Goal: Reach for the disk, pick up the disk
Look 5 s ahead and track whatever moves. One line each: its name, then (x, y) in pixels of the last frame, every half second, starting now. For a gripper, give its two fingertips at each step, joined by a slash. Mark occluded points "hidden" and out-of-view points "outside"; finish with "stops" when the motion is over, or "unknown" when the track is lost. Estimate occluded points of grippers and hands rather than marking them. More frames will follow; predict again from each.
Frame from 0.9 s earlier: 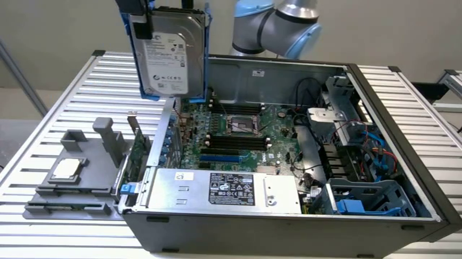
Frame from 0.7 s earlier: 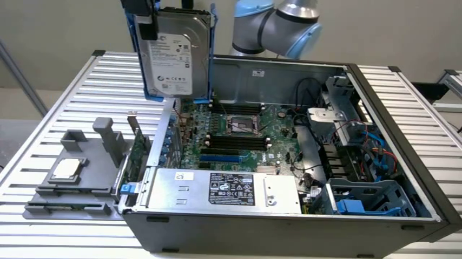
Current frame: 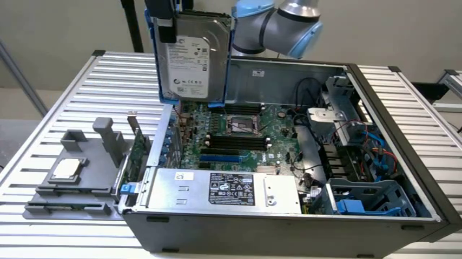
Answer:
hard disk in blue caddy: (193, 58) (208, 61) (223, 63) (239, 66) (255, 68) (272, 71) (289, 73) (305, 76) (322, 80) (340, 85) (356, 89)
gripper: (173, 32)/(171, 40) (187, 34)/(186, 42) (203, 36)/(203, 44) (219, 39)/(219, 47) (234, 41)/(235, 51) (250, 44)/(252, 54) (267, 48)/(269, 57) (284, 51)/(287, 61) (301, 54)/(305, 65) (318, 59)/(323, 70) (336, 64)/(342, 75)

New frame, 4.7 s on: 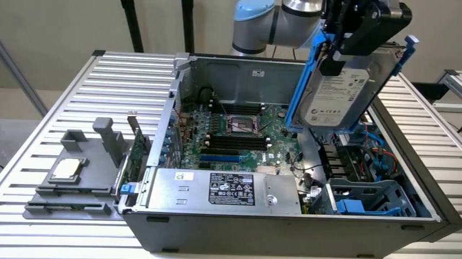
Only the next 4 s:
hard disk in blue caddy: (347, 86) (362, 91) (377, 97) (391, 104) (403, 110) (413, 117) (421, 126) (423, 132) (424, 135)
gripper: (325, 61)/(331, 72) (342, 66)/(349, 77) (356, 72)/(364, 84) (371, 77)/(379, 90) (386, 83)/(395, 96) (398, 89)/(408, 103) (407, 97)/(418, 113) (408, 105)/(420, 121) (408, 106)/(419, 122)

